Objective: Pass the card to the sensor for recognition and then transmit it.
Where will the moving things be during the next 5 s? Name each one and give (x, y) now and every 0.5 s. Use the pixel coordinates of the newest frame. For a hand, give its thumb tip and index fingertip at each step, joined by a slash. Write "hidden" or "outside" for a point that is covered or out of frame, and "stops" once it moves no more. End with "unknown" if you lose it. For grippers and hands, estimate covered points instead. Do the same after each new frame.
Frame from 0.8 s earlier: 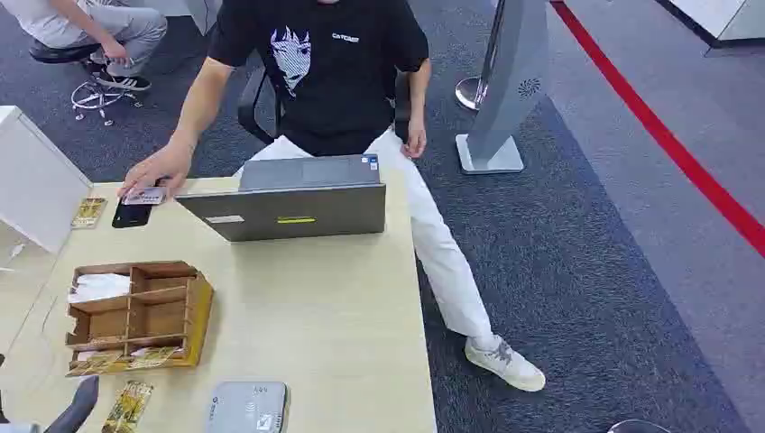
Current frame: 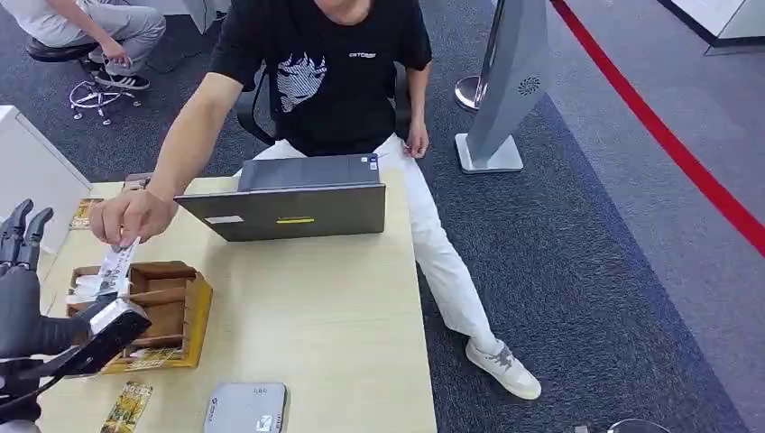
white printed card: (116, 266) (65, 242) (81, 280) (120, 329) (188, 383) (209, 409) (223, 420) (224, 405) (196, 356) (121, 275) (112, 226)
robot hand: (110, 304)/(48, 212) (55, 252)/(55, 233) (77, 286)/(76, 273) (119, 334)/(116, 325) (184, 390)/(178, 377) (207, 413)/(203, 398) (216, 426)/(213, 408) (217, 409)/(216, 393) (194, 359)/(194, 346) (119, 280)/(116, 267) (104, 269)/(91, 226)
human hand on the left: (137, 240)/(124, 244) (91, 228)/(72, 227) (212, 182)/(205, 193) (310, 146)/(312, 167) (314, 148)/(313, 171) (314, 148)/(313, 171) (315, 149)/(314, 171) (314, 147)/(315, 168) (281, 140)/(278, 158) (113, 216)/(123, 241) (104, 217)/(86, 229)
human hand on the right: (409, 151)/(416, 157) (409, 151)/(416, 157) (390, 150)/(397, 162) (377, 152)/(382, 168) (379, 158)/(385, 172) stops

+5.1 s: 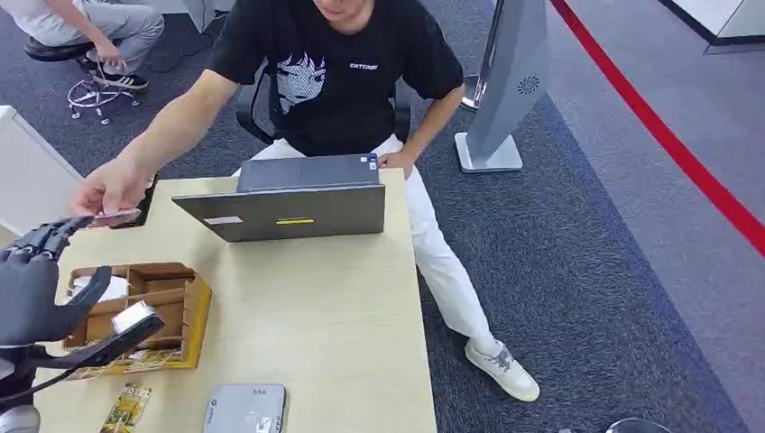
white printed card: (114, 218) (245, 164) (320, 135) (323, 139) (320, 141) (320, 143) (321, 144) (328, 144) (352, 134) (353, 136) (344, 142)
yellow picture card: (153, 358) (153, 358) (153, 358) (153, 358) (153, 358) (153, 359) (138, 355) (93, 309) (59, 243) (88, 179) hidden
robot hand: (104, 270)/(88, 219) (137, 341)/(118, 275) (153, 394)/(135, 317) (146, 402)/(139, 323) (148, 394)/(143, 319) (146, 378)/(146, 346) (133, 362)/(134, 349) (89, 318)/(87, 306) (44, 269)/(37, 255) (27, 283)/(0, 261) outside
human hand on the left: (110, 213)/(84, 220) (241, 161)/(229, 169) (317, 135)/(314, 144) (322, 138)/(318, 147) (320, 139)/(317, 147) (317, 140)/(318, 148) (310, 140)/(312, 148) (245, 160)/(252, 175) (63, 248)/(80, 264) (97, 173)/(104, 182) (228, 159)/(230, 175)
human hand on the right: (379, 159)/(386, 171) (347, 138)/(345, 149) (323, 129)/(318, 139) (322, 128)/(320, 141) (319, 129)/(318, 144) (317, 133)/(318, 146) (317, 134)/(316, 147) (324, 132)/(317, 143) (344, 125)/(336, 135) (355, 124)/(340, 131) (343, 130)/(335, 139)

